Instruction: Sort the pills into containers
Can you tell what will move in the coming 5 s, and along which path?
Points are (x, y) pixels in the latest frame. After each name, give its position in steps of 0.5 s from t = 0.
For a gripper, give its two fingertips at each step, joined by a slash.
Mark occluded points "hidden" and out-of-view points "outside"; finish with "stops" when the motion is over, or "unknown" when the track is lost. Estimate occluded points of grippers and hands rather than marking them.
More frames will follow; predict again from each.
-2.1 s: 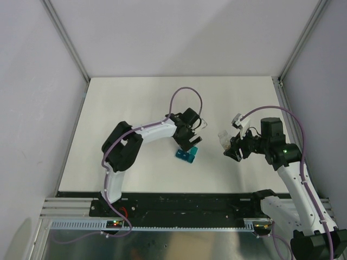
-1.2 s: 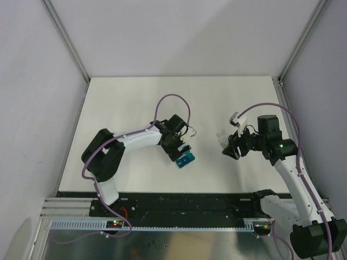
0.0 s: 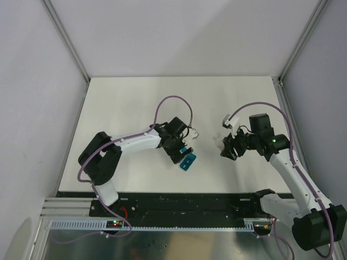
clear pill bottle: (219, 141) (215, 144) (207, 142) (201, 135) (199, 132) (200, 133) (201, 132) (202, 130) stops
robot's left gripper: (170, 147)/(179, 161) (162, 135)/(172, 149) (163, 131)/(173, 145) (187, 119)/(195, 127) (198, 125)/(204, 129) (201, 126)/(205, 129) (203, 125)/(206, 128) (203, 125)/(205, 128) (203, 128)/(204, 131) stops
robot's right gripper: (221, 154)/(227, 146) (218, 158)/(222, 149) (211, 156)/(214, 147) (201, 140)/(204, 129) (200, 140)/(203, 129) (202, 140)/(206, 129) (203, 138)/(207, 128) (203, 138)/(208, 126) (202, 139)/(208, 124) (202, 140)/(207, 124) (203, 138)/(205, 128)

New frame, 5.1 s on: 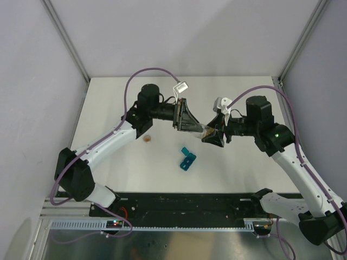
clear pill bottle: (204, 131) (205, 129) (205, 129) (205, 129) (205, 129) (207, 128) (207, 128) (207, 127) (207, 134) (208, 142) (208, 147)
robot's left gripper: (202, 127)/(203, 130) (198, 125)/(200, 130) (198, 130)/(201, 134) (198, 129)/(202, 133) (200, 131)/(202, 133) (202, 131)/(203, 133) (202, 130)/(202, 133) (202, 129)/(202, 132) (200, 127)/(201, 131) (182, 117)/(185, 122) (169, 115)/(174, 123)
robot's right gripper: (203, 138)/(205, 127) (203, 137)/(206, 127) (203, 137)/(206, 126) (203, 137)/(206, 126) (203, 137)/(206, 127) (203, 137)/(207, 124) (203, 137)/(207, 123) (204, 136)/(206, 125) (204, 135)/(207, 125) (207, 144)/(210, 134) (209, 155)/(211, 146)

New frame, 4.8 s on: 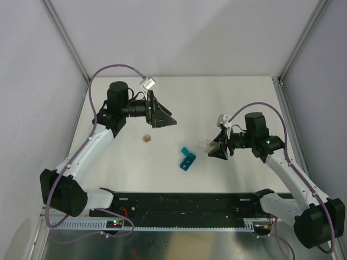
clear pill bottle: (209, 146) (207, 149) (206, 151) (204, 154) (202, 154) (200, 155) (199, 155) stops
robot's left gripper: (172, 114)/(176, 122) (163, 118)/(170, 125) (161, 117)/(168, 125) (161, 118)/(168, 126) (161, 118)/(169, 126) (162, 119)/(169, 126) stops
robot's right gripper: (208, 153)/(210, 144) (208, 157)/(210, 147) (207, 158)/(209, 149) (206, 160)/(207, 151) (205, 161)/(206, 152) (204, 161)/(205, 152) stops

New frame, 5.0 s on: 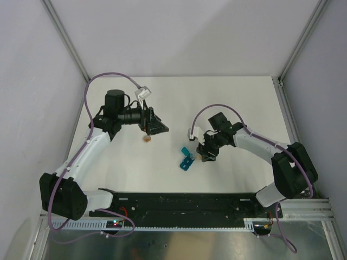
clear pill bottle: (196, 156) (196, 156) (196, 156) (195, 155) (195, 150) (195, 140) (195, 129) (192, 128) (189, 128) stops
robot's left gripper: (161, 121)/(168, 129) (161, 121)/(168, 129) (161, 122)/(168, 130) (160, 122)/(168, 130) (160, 122)/(168, 130) (160, 122)/(168, 130) (166, 124)/(174, 131) (181, 125)/(187, 131) (180, 124)/(187, 131) (178, 122)/(185, 129) (176, 122)/(184, 130)
robot's right gripper: (202, 160)/(203, 151) (202, 160)/(203, 151) (202, 160)/(203, 151) (201, 159)/(202, 150) (200, 156)/(201, 147) (199, 152)/(201, 142) (196, 139)/(198, 128) (193, 136)/(195, 125) (190, 137)/(192, 125) (188, 138)/(189, 127) (188, 139)/(189, 128)

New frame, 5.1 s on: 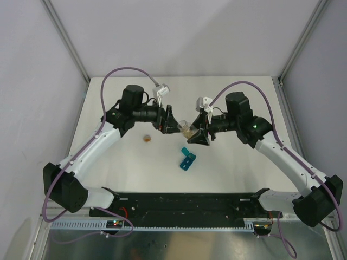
clear pill bottle: (187, 129) (190, 130) (196, 130) (201, 131) (202, 134) (202, 135) (202, 135) (201, 135) (199, 134) (191, 132) (186, 137)
small orange-centred bottle cap: (147, 139) (147, 139) (147, 139) (147, 139) (147, 139) (147, 139) (147, 139) (147, 139) hidden (168, 123) (175, 130)
robot's left gripper: (175, 123)/(184, 130) (164, 117)/(174, 125) (142, 120)/(157, 128) (138, 130)/(151, 138) (141, 134)/(151, 140) (143, 137)/(150, 141) (144, 138)/(150, 141) (146, 138)/(152, 141) (154, 132)/(159, 136) (167, 123)/(169, 128) (174, 129)/(175, 134)
robot's right gripper: (188, 140)/(189, 129) (190, 141)/(192, 130) (197, 140)/(199, 129) (201, 142)/(203, 131) (202, 144)/(204, 134) (202, 145)/(204, 135) (202, 145)/(205, 135) (202, 145)/(205, 135) (200, 145)/(202, 135) (193, 143)/(193, 132) (189, 149)/(189, 138)

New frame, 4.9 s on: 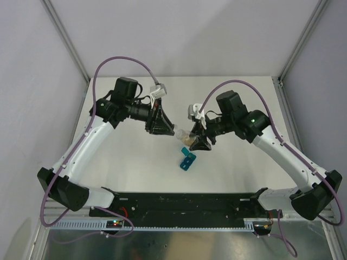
clear pill bottle: (186, 137) (186, 138) (187, 138) (187, 139) (188, 142) (188, 148) (187, 147) (187, 139) (188, 137) (189, 140) (189, 143)
small orange-centred bottle cap: (174, 129) (177, 133) (178, 134) (179, 135) (180, 139) (181, 144) (179, 143) (179, 135) (180, 133) (181, 136) (181, 139)
robot's left gripper: (174, 128)/(174, 133) (176, 132)/(177, 137) (177, 133)/(178, 138) (178, 133)/(179, 139) (180, 136)/(181, 142) (182, 143)/(182, 150) (183, 142)/(182, 159) (177, 131)/(180, 151) (178, 121)/(183, 132) (181, 124)/(183, 129) (182, 134)/(183, 142)
robot's right gripper: (190, 148)/(189, 137) (189, 149)/(189, 137) (189, 149)/(188, 138) (189, 149)/(189, 138) (190, 152)/(190, 141) (192, 158)/(190, 149) (191, 160)/(188, 152) (191, 149)/(190, 138) (190, 140)/(192, 128) (190, 139)/(192, 127) (192, 149)/(192, 139)

